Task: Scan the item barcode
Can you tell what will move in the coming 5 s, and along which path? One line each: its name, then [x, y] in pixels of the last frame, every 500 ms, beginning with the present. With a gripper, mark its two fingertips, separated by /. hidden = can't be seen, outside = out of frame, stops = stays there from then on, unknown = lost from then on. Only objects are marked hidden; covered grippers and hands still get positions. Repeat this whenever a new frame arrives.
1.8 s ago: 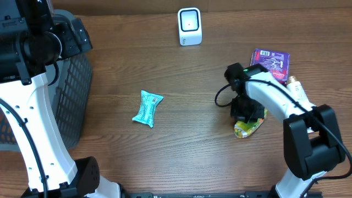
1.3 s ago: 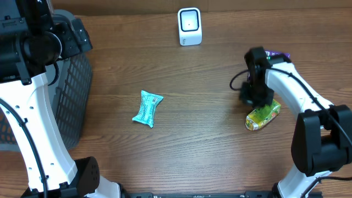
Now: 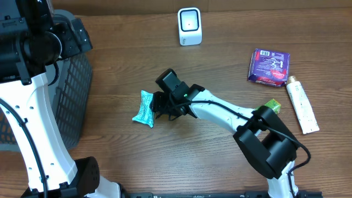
teal wipes packet: [147, 108] [147, 109] [147, 109] [153, 108] [178, 102] [194, 94] [192, 97] [189, 101] [187, 103] stops
right gripper: [152, 101]/[153, 113] [151, 103]/[152, 115] [150, 105]/[151, 118] [156, 105]/[156, 116] [179, 99]/[180, 105] [193, 86]/[196, 89] [190, 90]/[194, 94] [186, 94]/[192, 99] [187, 97]/[193, 102] [197, 96]/[203, 102] [190, 103]/[198, 111]

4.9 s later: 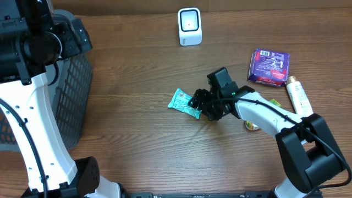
teal wipes packet: [187, 103] [187, 103] [181, 103] [179, 106] [185, 106] [187, 106] [187, 107] [185, 106] [184, 101] [195, 82] [211, 63]
right gripper: [190, 103]/[198, 111] [191, 102]/[199, 112] [191, 102]/[195, 108] [189, 101]/[193, 105] [194, 99]/[197, 102] [194, 99]/[198, 102] [193, 103]/[196, 105] [191, 104]/[194, 107] [192, 98]/[195, 101] [204, 79]/[206, 81] [221, 61]/[223, 64]

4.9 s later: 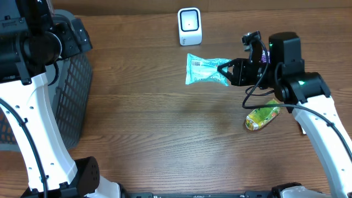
teal wipes packet: [208, 70] [223, 36] hidden [203, 9] [204, 5] [195, 9] [191, 13] [186, 16] hidden [219, 63] [235, 76]
right gripper: [218, 68]/[220, 70] [233, 36]/[235, 41] [204, 14]/[207, 16] [201, 9]/[205, 7] [202, 6]/[206, 5] [193, 7]/[197, 6] [189, 11]/[193, 9] [186, 18]/[190, 17] [199, 36]/[202, 38] [222, 58]/[225, 62] [240, 62]/[244, 67]

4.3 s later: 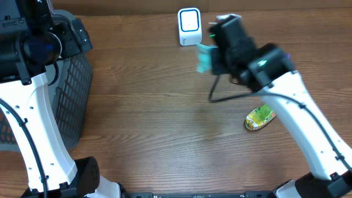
teal wipes packet: [212, 58] [229, 71] [246, 83] [252, 88] stops
right gripper: [215, 56]/[217, 61] [233, 60]/[236, 65] [252, 64]/[256, 70] [274, 69]/[276, 84] [286, 77]/[285, 99] [295, 78]/[309, 96] [293, 78]/[334, 81] [268, 100]/[304, 98] [257, 111]/[290, 106] stops

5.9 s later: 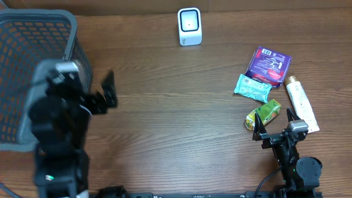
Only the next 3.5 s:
left gripper: [52, 70]/[111, 70] [71, 89]/[120, 90] [89, 107]/[129, 109] [96, 114]/[133, 117] stops

